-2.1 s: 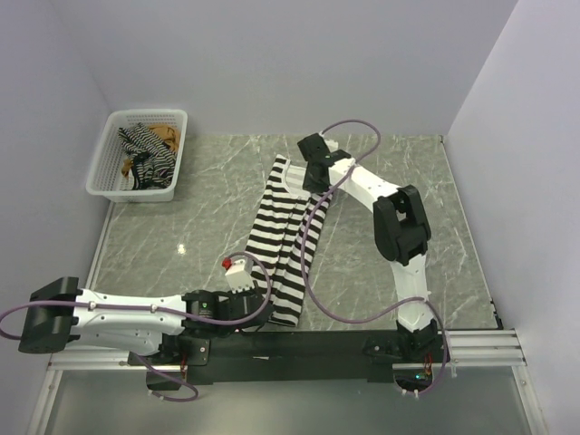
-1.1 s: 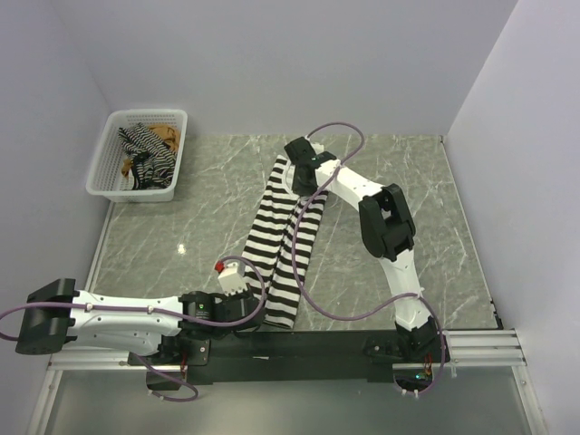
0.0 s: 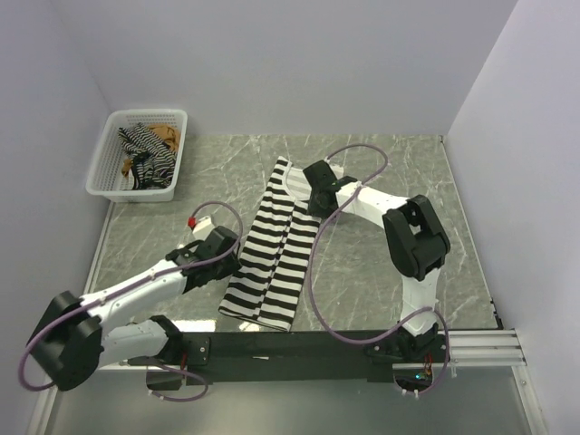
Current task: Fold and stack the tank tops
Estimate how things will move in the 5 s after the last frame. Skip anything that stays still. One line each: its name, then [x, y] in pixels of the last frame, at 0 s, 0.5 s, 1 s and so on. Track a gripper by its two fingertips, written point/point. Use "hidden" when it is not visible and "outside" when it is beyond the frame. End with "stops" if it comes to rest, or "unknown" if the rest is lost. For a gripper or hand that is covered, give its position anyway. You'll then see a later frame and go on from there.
wide-striped black and white tank top: [277, 246] [283, 238] [289, 231] [294, 225] [294, 225] [294, 225] [295, 227] [295, 235] [295, 221] [295, 211] [295, 206]
robot's left gripper: [230, 267]/[239, 263] [232, 271]/[240, 267] [240, 275]/[251, 270] [241, 289]/[252, 284] [241, 289]/[253, 284] [246, 288]/[255, 284] [256, 294]/[257, 294] [257, 298]/[257, 298] [265, 255]/[265, 255] [270, 214]/[270, 214] [265, 196]/[275, 192]
robot's right gripper: [314, 214]/[322, 216] [322, 203]/[322, 203] [326, 181]/[336, 183] [326, 248]/[336, 250] [314, 287]/[323, 289] [312, 298]/[318, 299] [319, 302]/[319, 302] [323, 306]/[323, 306] [322, 268]/[322, 268] [321, 226]/[321, 226] [316, 203]/[326, 205]

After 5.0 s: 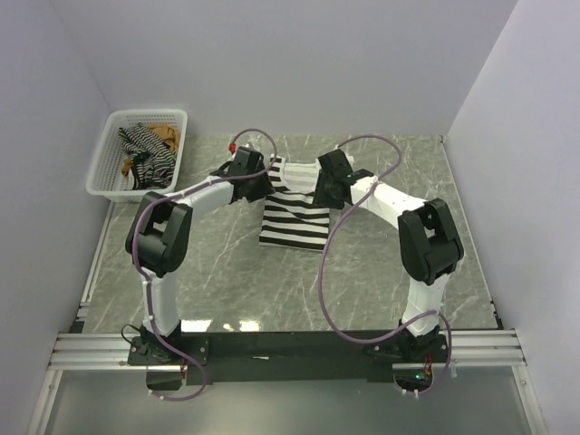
wide-striped black and white tank top: [295, 206] [295, 206] [295, 206] [295, 206] [295, 206] [295, 206] [295, 206] [295, 206] [295, 207] [295, 235] [293, 256]
robot's left gripper: [264, 196]/[274, 191] [269, 193]/[270, 193] [270, 242]/[270, 242] [271, 243]/[271, 243] [265, 232]/[273, 228] [254, 243]/[266, 237] [254, 249]/[265, 244] [257, 247]/[266, 243] [262, 246]/[263, 245] [264, 275]/[264, 275] [258, 291]/[258, 291]
robot's right gripper: [316, 203]/[327, 205] [312, 206]/[322, 207] [299, 205]/[307, 206] [302, 199]/[313, 200] [329, 215]/[341, 217] [326, 242]/[338, 246] [323, 245]/[332, 248] [322, 247]/[328, 249] [325, 249]/[325, 249] [329, 274]/[329, 274] [333, 286]/[333, 286]

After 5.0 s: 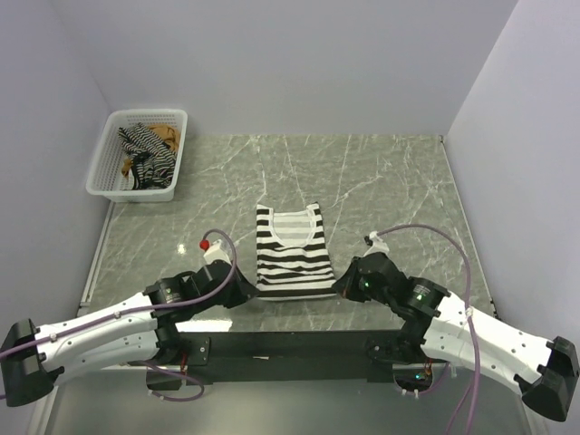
wide-striped black and white tank top: [293, 256] [291, 238] [289, 224] [286, 210] [286, 210] [286, 210] [296, 205] [306, 200] [349, 183] [403, 162] [410, 160]
robot's left gripper: [258, 291]/[258, 291] [256, 247]/[256, 247] [254, 199]/[254, 199] [242, 187]/[252, 177] [252, 220]/[263, 213] [249, 229]/[259, 222] [248, 230]/[258, 224] [246, 229]/[256, 222] [242, 228]/[254, 222] [242, 226]/[254, 221] [247, 222]/[259, 217]
robot's right gripper: [333, 286]/[333, 286] [333, 247]/[333, 247] [324, 203]/[324, 203] [320, 187]/[331, 191] [318, 210]/[333, 214] [313, 208]/[328, 210] [308, 210]/[320, 211] [322, 204]/[322, 204] [374, 166]/[374, 166] [426, 153]/[426, 153] [427, 148]/[445, 146]

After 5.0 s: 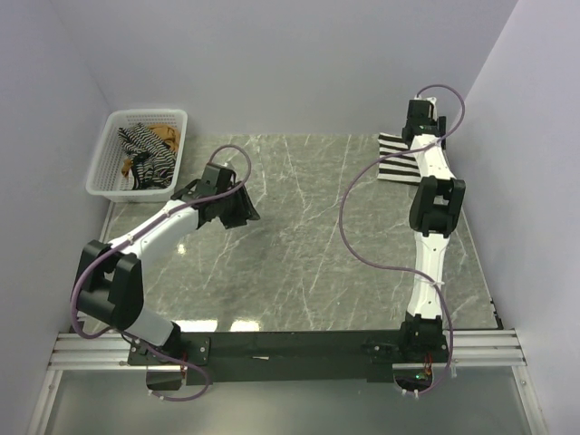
thin-striped dark tank top: [149, 157] [149, 157] [149, 157] [149, 157] [148, 138] [146, 119] [183, 100] [262, 183] [255, 221] stops
robot's left gripper: [247, 223]/[259, 217] [238, 200]/[250, 194] [142, 154]/[153, 135] [130, 165]/[138, 150] [137, 156]/[138, 156] [130, 109]/[130, 109] [185, 8]/[185, 8] [214, 93]/[215, 92] [228, 190]/[239, 182] [220, 228]/[226, 220] [226, 243]/[231, 237]
robot's right gripper: [427, 148]/[444, 147] [395, 134]/[415, 136] [303, 174]/[322, 175] [287, 182]/[306, 182] [287, 188]/[304, 188] [285, 186]/[302, 186] [298, 182]/[316, 182] [332, 190]/[351, 194] [321, 239]/[338, 239] [272, 240]/[288, 233] [276, 240]/[278, 239]

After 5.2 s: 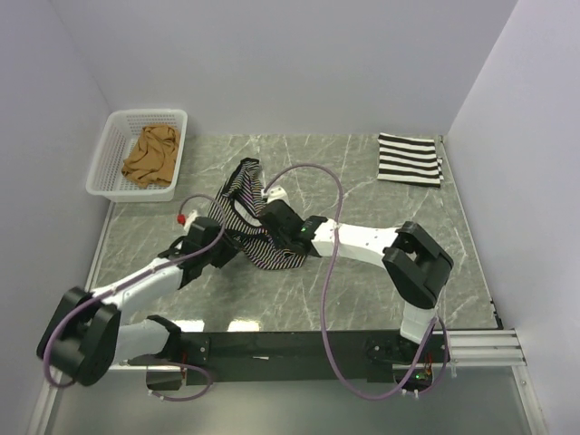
thin-striped dark tank top: [255, 223] [260, 220] [280, 210] [286, 211] [286, 218] [285, 224] [285, 225] [281, 219] [276, 212] [288, 221] [286, 136]
robot's left gripper: [235, 253]/[242, 246] [246, 249]/[247, 248] [227, 186]/[227, 186] [232, 200]/[234, 199] [227, 204]/[239, 196] [236, 262]/[246, 256] [240, 294]/[250, 286] [248, 289]/[249, 288] [223, 200]/[223, 200] [191, 152]/[191, 152] [215, 46]/[215, 46]
robot's right gripper: [281, 236]/[281, 236] [303, 218]/[303, 218] [356, 198]/[356, 198] [362, 226]/[362, 226] [363, 223]/[363, 223] [366, 222]/[366, 222] [365, 219]/[365, 219] [363, 219]/[363, 219] [373, 179]/[373, 179] [396, 128]/[396, 128] [363, 77]/[363, 77]

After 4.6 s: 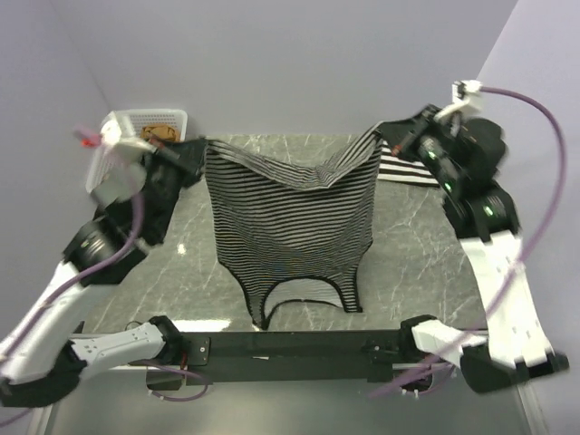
thin-striped dark tank top: [293, 225] [284, 105] [295, 164] [312, 223] [315, 233] [315, 233] [315, 233] [315, 233] [314, 232] [302, 231] [284, 230]
robot's left gripper: [204, 136]/[204, 136] [202, 21]/[202, 21] [216, 169]/[216, 169] [240, 272]/[245, 266] [243, 213]/[251, 208] [248, 199]/[258, 197] [253, 199]/[254, 199] [252, 198]/[252, 198] [252, 198]/[252, 198] [232, 197]/[232, 197] [218, 193]/[218, 193]
robot's right gripper: [382, 124]/[382, 124] [366, 48]/[366, 48] [367, 193]/[367, 193] [365, 255]/[376, 262] [342, 243]/[354, 246] [266, 266]/[277, 266] [249, 272]/[260, 271] [240, 294]/[249, 292] [240, 301]/[243, 300] [233, 299]/[233, 299] [224, 298]/[224, 298]

